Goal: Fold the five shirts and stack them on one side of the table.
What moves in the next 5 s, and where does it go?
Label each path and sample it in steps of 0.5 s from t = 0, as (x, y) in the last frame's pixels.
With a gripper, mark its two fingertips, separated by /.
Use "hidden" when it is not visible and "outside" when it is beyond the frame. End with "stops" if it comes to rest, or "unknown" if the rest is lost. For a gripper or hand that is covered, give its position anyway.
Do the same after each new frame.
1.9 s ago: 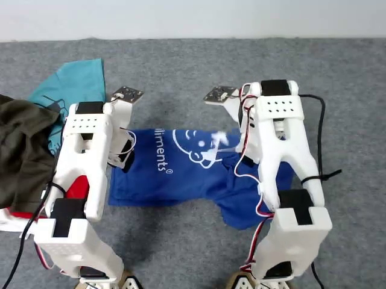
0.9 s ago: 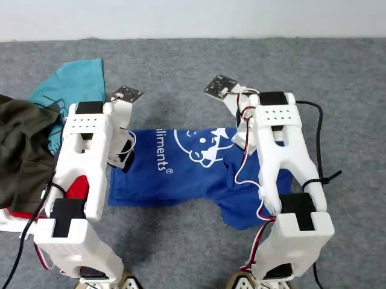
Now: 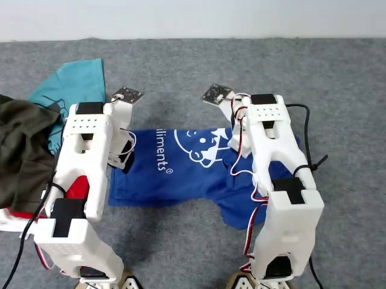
right gripper: (245, 158)/(256, 152) (251, 167)/(260, 163) (261, 183)/(268, 179) (272, 205)/(282, 200) (270, 188)/(280, 181) (265, 181)/(277, 176) (265, 176)/(277, 171) (265, 172)/(276, 167) (262, 167)/(274, 162) (247, 179)/(258, 173) (237, 186)/(248, 179)

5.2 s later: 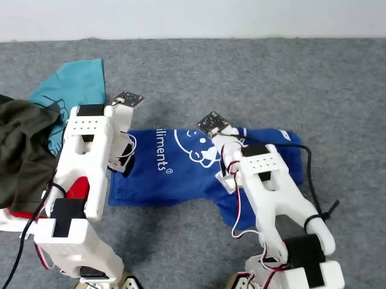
left gripper: (125, 176)/(118, 172) (123, 184)/(114, 180) (122, 195)/(113, 190) (122, 207)/(113, 201) stops
right gripper: (236, 187)/(247, 180) (250, 214)/(261, 207) (260, 223)/(268, 215) (269, 229)/(273, 218) (268, 208)/(273, 197) (267, 203)/(270, 194) (265, 198)/(269, 190) (266, 208)/(270, 200) (265, 213)/(270, 205) (259, 195)/(264, 189) (253, 177)/(258, 173)

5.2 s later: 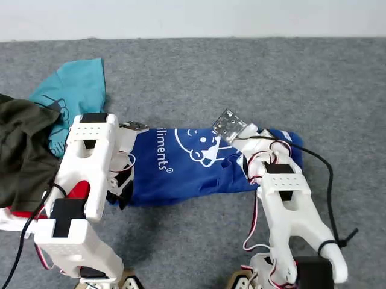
blue T-shirt with white print: (203, 163) (203, 163) (203, 163) (203, 163) (203, 163) (203, 163) (203, 163) (200, 163) (193, 163) (186, 162) (197, 161)
left gripper: (122, 209)/(113, 203) (122, 209)/(113, 203) (122, 209)/(113, 203) (123, 200)/(113, 195) (125, 185)/(113, 182) (123, 175)/(109, 172) (121, 174)/(105, 172) (121, 173)/(107, 172) (119, 163)/(109, 161) (117, 152)/(110, 151) (159, 152)/(154, 150)
right gripper: (251, 170)/(255, 166) (266, 176)/(274, 168) (263, 175)/(271, 167) (270, 177)/(279, 170) (285, 187)/(297, 182) (290, 184)/(302, 180) (289, 185)/(302, 181) (289, 186)/(301, 181) (287, 187)/(299, 183) (286, 189)/(298, 185) (285, 190)/(297, 185)

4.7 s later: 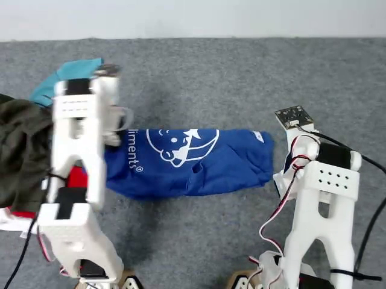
blue T-shirt with white print: (183, 162) (206, 160) (216, 160) (220, 160) stops
left gripper: (116, 148)/(110, 147) (188, 154)/(183, 151) (228, 152)/(224, 149) (244, 153)/(240, 149) (247, 161)/(239, 154) (249, 159)/(238, 151) (212, 127)/(199, 122) (169, 142)/(156, 138) (156, 165)/(140, 161) (145, 158)/(128, 157) (145, 158)/(128, 157)
right gripper: (285, 190)/(297, 185) (285, 190)/(297, 185) (285, 190)/(297, 185) (287, 190)/(299, 187) (313, 194)/(325, 193) (324, 199)/(337, 199) (309, 199)/(322, 198) (255, 170)/(266, 164) (208, 146)/(219, 139) (228, 153)/(238, 148) (254, 168)/(261, 165)

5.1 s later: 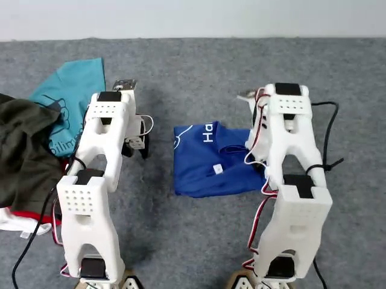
blue T-shirt with white print: (223, 160) (223, 160) (223, 160) (223, 160) (223, 158) (223, 158) (223, 158) (224, 158) (231, 158) (274, 153) (318, 147)
right gripper: (259, 171)/(265, 169) (252, 164)/(261, 159) (218, 154)/(228, 148) (238, 132)/(244, 129) (258, 125)/(264, 122) (262, 130)/(274, 128) (249, 154)/(263, 152) (251, 154)/(262, 153) (257, 154)/(264, 153) (299, 157)/(305, 158) (341, 160)/(345, 164)

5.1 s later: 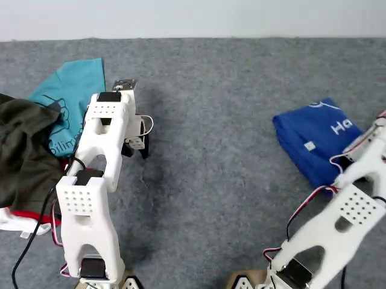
blue T-shirt with white print: (327, 146) (340, 160) (343, 166) (344, 169) (344, 169) (344, 169) (344, 169) (344, 170) (346, 174) stops
right gripper: (349, 161)/(353, 165) (367, 171)/(371, 176) (363, 161)/(369, 168) (351, 140)/(359, 149) (362, 151)/(370, 160) (376, 166)/(382, 175) (374, 170)/(380, 179) (379, 179)/(384, 185) outside outside outside

